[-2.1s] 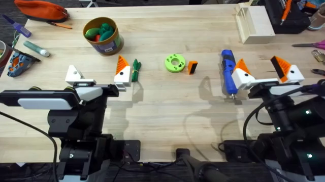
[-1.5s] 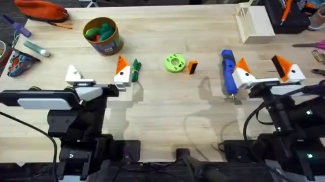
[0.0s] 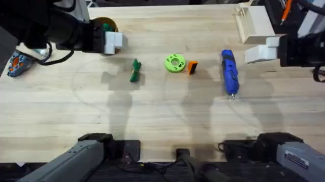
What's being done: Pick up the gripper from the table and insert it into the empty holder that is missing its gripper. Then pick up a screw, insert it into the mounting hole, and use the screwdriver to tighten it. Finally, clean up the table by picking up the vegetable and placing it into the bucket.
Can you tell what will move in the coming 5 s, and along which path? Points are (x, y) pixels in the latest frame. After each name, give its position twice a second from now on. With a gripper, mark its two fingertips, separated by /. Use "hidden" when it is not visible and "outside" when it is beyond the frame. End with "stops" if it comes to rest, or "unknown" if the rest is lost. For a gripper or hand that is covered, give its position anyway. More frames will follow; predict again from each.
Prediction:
left gripper: (81, 43)/(119, 51) (92, 48)/(132, 58) (104, 54)/(144, 67) (113, 58)/(148, 73) (117, 61)/(145, 75) (126, 62)/(136, 73) (123, 58)/(134, 68) (111, 45)/(128, 52) (96, 41)/(128, 47) (81, 37)/(128, 42) (75, 27)/(124, 30)

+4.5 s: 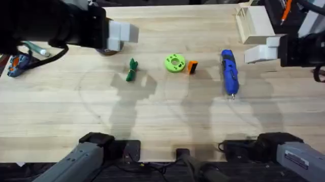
left gripper: (81, 37)/(128, 42) (75, 27)/(124, 30) (67, 16)/(118, 17) (56, 6)/(110, 3) (52, 25)/(114, 20) (66, 39)/(125, 38) (84, 48)/(137, 53) (103, 58)/(148, 68) (120, 65)/(160, 87) (133, 70)/(168, 101) (137, 72)/(170, 107)

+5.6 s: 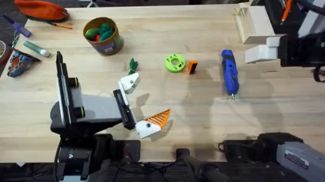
right gripper: (248, 63)/(288, 61) (248, 63)/(288, 61) (248, 63)/(288, 61) (245, 64)/(285, 62) (228, 64)/(268, 61) (205, 62)/(241, 58) (191, 63)/(222, 58) (182, 67)/(211, 62) (183, 68)/(208, 64) (184, 69)/(204, 65) (185, 69)/(200, 66)

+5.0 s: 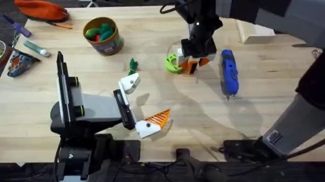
orange gripper fingertip with black pad: (192, 67) (192, 67) (192, 68) (192, 65) (193, 56) (189, 45) (176, 57) (174, 66) (174, 79) (170, 82) (162, 79)
right gripper: (185, 69)/(200, 66) (187, 69)/(199, 67) (188, 69)/(197, 67) (190, 66)/(197, 65) (191, 56)/(197, 56) (186, 45)/(193, 48) (171, 57)/(178, 61) (169, 69)/(174, 71) (169, 84)/(174, 85) (166, 87)/(171, 88) (159, 84)/(164, 85)

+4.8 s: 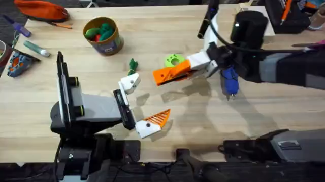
orange gripper fingertip with black pad: (165, 76) (158, 82) (153, 80) (152, 83) (150, 84) (150, 84) (149, 84) (148, 83) (147, 83) stops
right gripper: (161, 81)/(166, 82) (155, 87)/(160, 88) (151, 85)/(156, 85) (150, 87)/(155, 88) (149, 88)/(154, 89) (149, 88)/(153, 89) (148, 88)/(153, 89) (147, 87)/(152, 88) (146, 87)/(151, 88) stops

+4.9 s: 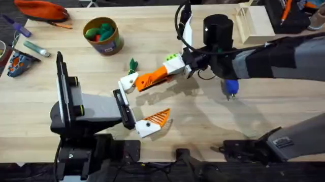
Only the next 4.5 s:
orange gripper fingertip with black pad: (146, 82) (145, 82) (143, 81) (140, 82) (138, 82) stops
right gripper: (144, 86)/(149, 87) (142, 85)/(147, 86) (139, 85)/(144, 86) (137, 85)/(142, 86) (134, 86)/(139, 87) (131, 86)/(136, 87) stops

